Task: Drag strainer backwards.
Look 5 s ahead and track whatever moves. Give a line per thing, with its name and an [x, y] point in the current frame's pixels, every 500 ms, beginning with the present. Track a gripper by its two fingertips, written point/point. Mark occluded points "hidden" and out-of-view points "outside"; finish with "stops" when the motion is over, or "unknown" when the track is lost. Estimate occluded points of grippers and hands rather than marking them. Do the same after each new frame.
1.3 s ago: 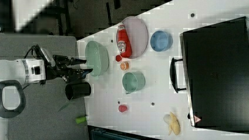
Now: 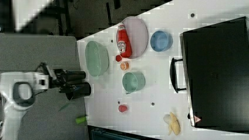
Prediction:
green oval strainer: [97, 59] [97, 59] [97, 59] [97, 61] [97, 65] [98, 71] [99, 76] [101, 81] [102, 88] [103, 94] [103, 98]
black robot gripper: [83, 75]/[84, 86] [83, 71]/[83, 84] [89, 63]/[90, 76] [96, 58]/[98, 71] [98, 60]/[100, 75] [100, 69]/[101, 83] [102, 76]/[103, 90] [104, 83]/[104, 96] [104, 91]/[104, 103] [104, 97]/[104, 110] [101, 99]/[102, 111]

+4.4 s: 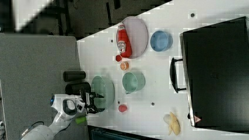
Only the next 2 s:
green oval strainer: [103, 94] [103, 97] [103, 101] [104, 104] [104, 104]
black robot gripper: [104, 97]/[105, 109] [102, 99]/[103, 111] [99, 100]/[101, 113] [96, 102]/[99, 114] [75, 79]/[79, 94]

